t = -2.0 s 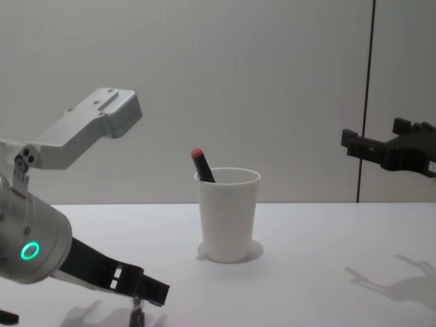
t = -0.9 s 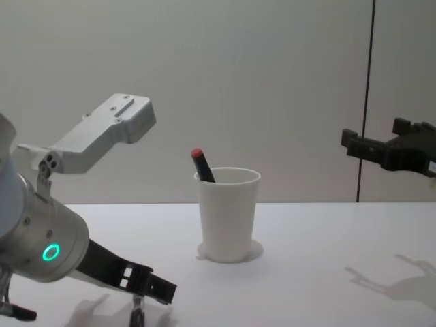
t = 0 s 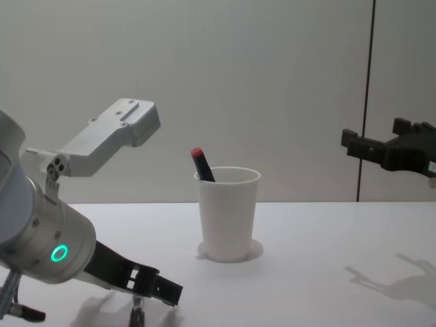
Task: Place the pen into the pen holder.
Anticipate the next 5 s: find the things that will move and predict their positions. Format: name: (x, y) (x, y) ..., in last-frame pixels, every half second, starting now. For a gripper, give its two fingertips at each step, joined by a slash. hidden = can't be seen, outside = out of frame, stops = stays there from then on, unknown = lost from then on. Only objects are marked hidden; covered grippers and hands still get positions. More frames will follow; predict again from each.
black ballpoint pen: (138, 302) (138, 302) (138, 302) (138, 302) (140, 305) (139, 306) (134, 304) (121, 289) (111, 270) (106, 242) (105, 213)
left gripper: (177, 296)/(139, 279) (178, 298)/(139, 280) (178, 301)/(139, 283) (164, 301)/(141, 289) (149, 300)/(143, 295) (149, 301)/(142, 296) (143, 299)/(137, 294) (135, 281)/(129, 276) (128, 262)/(122, 257) (122, 239)/(115, 232) (120, 212)/(110, 202)

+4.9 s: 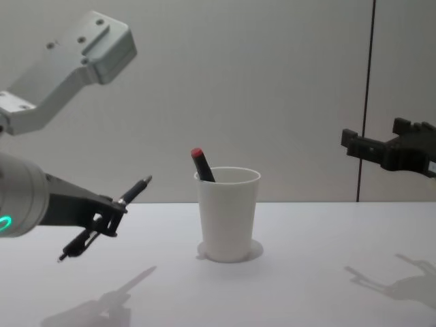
black ballpoint pen: (105, 219) (107, 191) (118, 170) (128, 150) (144, 132) (168, 122) (188, 121) (206, 122) (221, 124) (236, 126) (246, 123)
left gripper: (120, 218)/(111, 208) (119, 188)/(106, 177) (129, 166)/(116, 156) (136, 146)/(124, 137) (150, 130)/(138, 120) (172, 121)/(160, 111) (190, 121)/(180, 111) (208, 123)/(198, 112) (223, 126)/(214, 115) (237, 128)/(228, 118) (248, 125)/(239, 115)

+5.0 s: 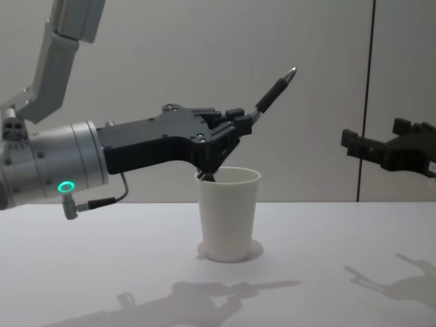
black ballpoint pen: (246, 123) (262, 121) (275, 121) (283, 121) (285, 122) stops
left gripper: (248, 125)/(239, 115) (264, 122)/(255, 112) (276, 121)/(267, 112) (284, 123)/(275, 113) (287, 123)/(278, 113) stops
right gripper: (346, 138)/(399, 126) (346, 138)/(399, 126) (346, 138)/(399, 126) (346, 138)/(399, 126) (346, 138)/(399, 126) (349, 136)/(400, 125) (351, 132)/(399, 127) (353, 129)/(399, 129) (356, 125)/(399, 131) (352, 123)/(384, 138) (349, 120)/(373, 141)

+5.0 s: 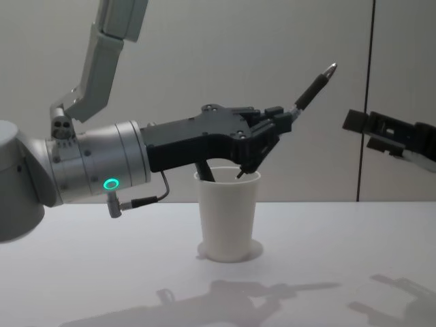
right gripper: (349, 120)/(373, 141) (352, 112)/(368, 138) (355, 102)/(363, 131) (349, 100)/(358, 130) (342, 96)/(353, 124) (336, 91)/(348, 117) (323, 91)/(337, 117) (311, 91)/(326, 116) (298, 91)/(315, 116) (294, 87)/(312, 112) (290, 84)/(308, 111)

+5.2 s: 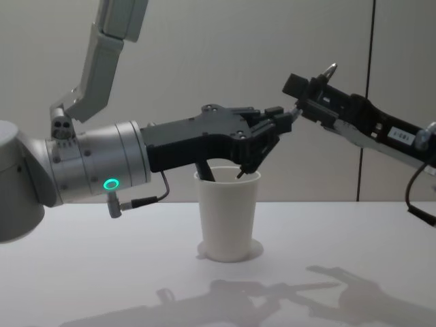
black ballpoint pen: (287, 121) (287, 121) (287, 121) (287, 121) (287, 122) (291, 121) (294, 120) (295, 119) (302, 113) (309, 107) (309, 99)
left gripper: (288, 123)/(279, 113) (288, 123)/(279, 113) (288, 123)/(279, 113) (288, 123)/(279, 113) (288, 123)/(279, 113) (288, 123)/(279, 113) (290, 124)/(279, 113) (299, 129)/(275, 111) (302, 131)/(271, 109) (305, 133)/(267, 107) (307, 134)/(266, 106)
right gripper: (289, 84)/(307, 110) (288, 84)/(306, 110) (290, 82)/(305, 106) (294, 85)/(302, 100) (300, 88)/(304, 95) (303, 87)/(307, 94) (306, 87)/(309, 93) (307, 85)/(311, 92) (314, 80)/(317, 86) (320, 74)/(324, 81) (319, 66)/(322, 72)

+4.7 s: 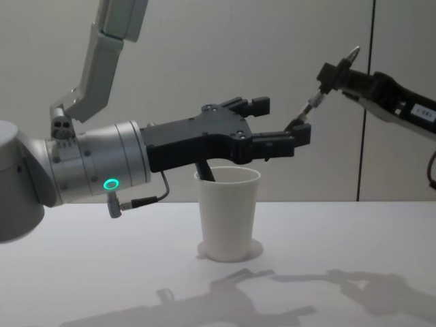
black ballpoint pen: (312, 105) (306, 95) (301, 84) (289, 90) (277, 100) (265, 109) (258, 119) (251, 128) (250, 130) (252, 127) (255, 127)
right gripper: (323, 72)/(326, 78) (316, 63)/(320, 68) (310, 53)/(313, 57) (296, 60)/(300, 64) (281, 71)/(284, 75) (267, 82)/(270, 85) (259, 93)/(262, 93) (251, 103)/(254, 102) (250, 105)/(253, 104) (252, 102)/(256, 100) (254, 102)/(258, 100)

